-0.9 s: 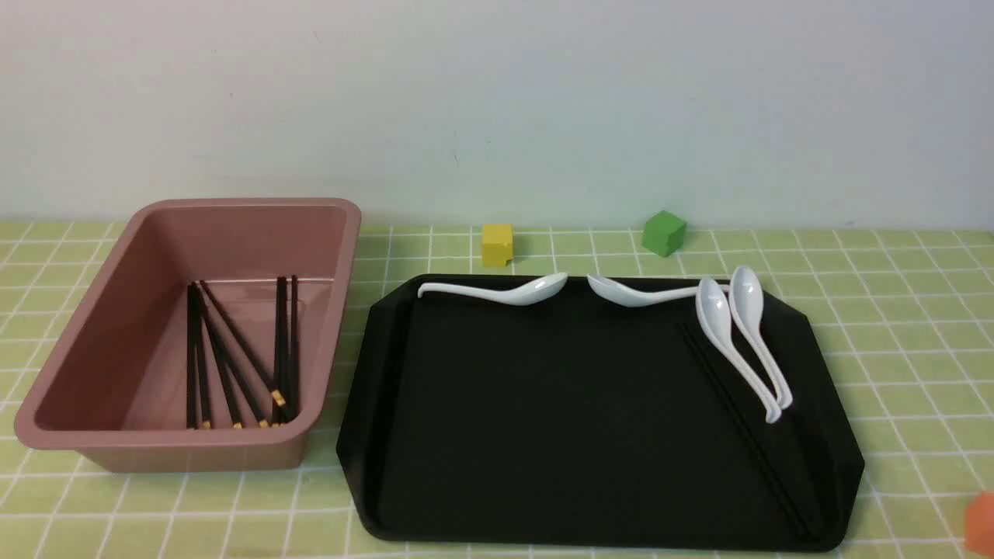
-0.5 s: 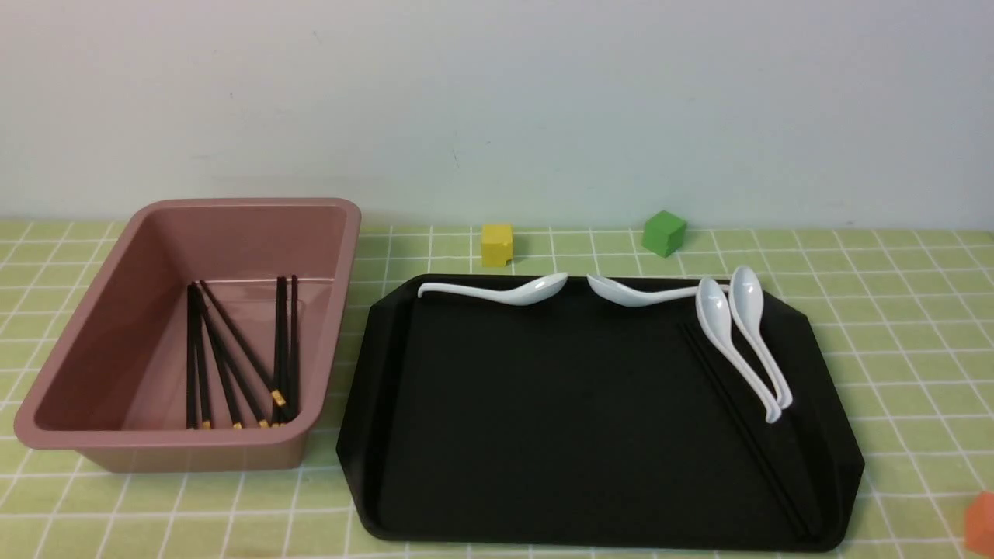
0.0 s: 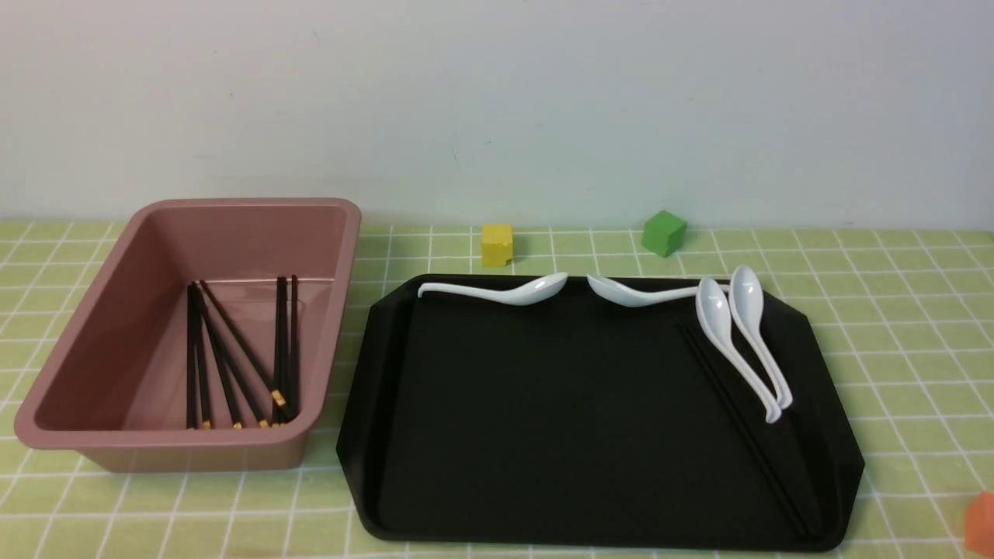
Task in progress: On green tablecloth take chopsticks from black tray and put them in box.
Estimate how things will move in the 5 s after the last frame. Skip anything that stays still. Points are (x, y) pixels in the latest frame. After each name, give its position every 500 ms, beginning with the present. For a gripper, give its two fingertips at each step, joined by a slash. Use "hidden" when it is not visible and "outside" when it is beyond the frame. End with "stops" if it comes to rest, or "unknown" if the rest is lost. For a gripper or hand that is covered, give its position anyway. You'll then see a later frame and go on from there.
black chopsticks: (747, 429) (747, 429) (747, 429) (747, 429) (747, 429) (748, 429) (749, 429) (721, 410) (576, 316) (396, 226) (213, 243)
robot's right gripper: outside outside outside outside outside outside (765, 443)/(801, 436) (749, 480)/(781, 473) (751, 465)/(765, 463) (388, 282)/(402, 280) (227, 316)/(257, 309)

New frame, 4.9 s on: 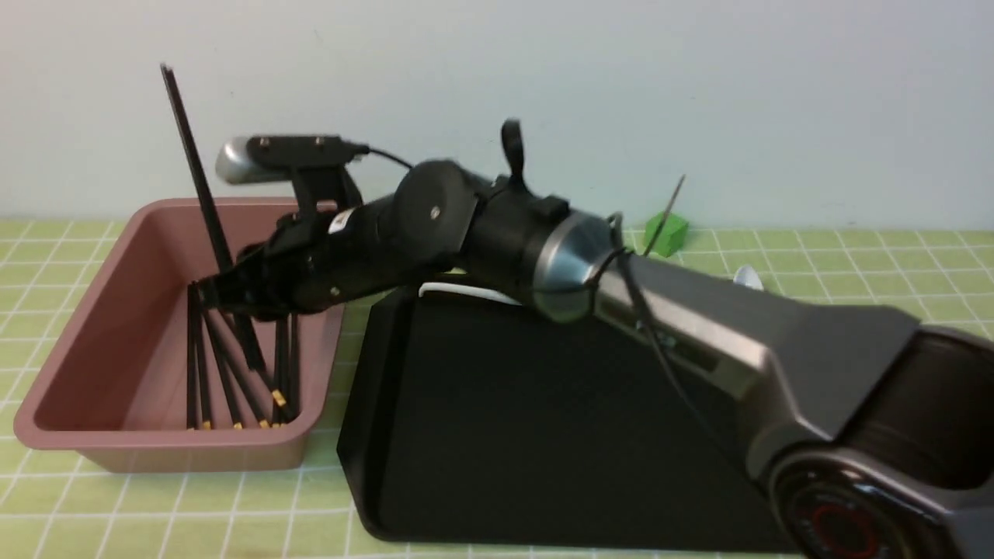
black chopsticks: (213, 220) (215, 332) (216, 354) stops
robot's right gripper: (227, 297)/(249, 293) (292, 258)/(296, 257) outside outside outside outside outside outside outside stops

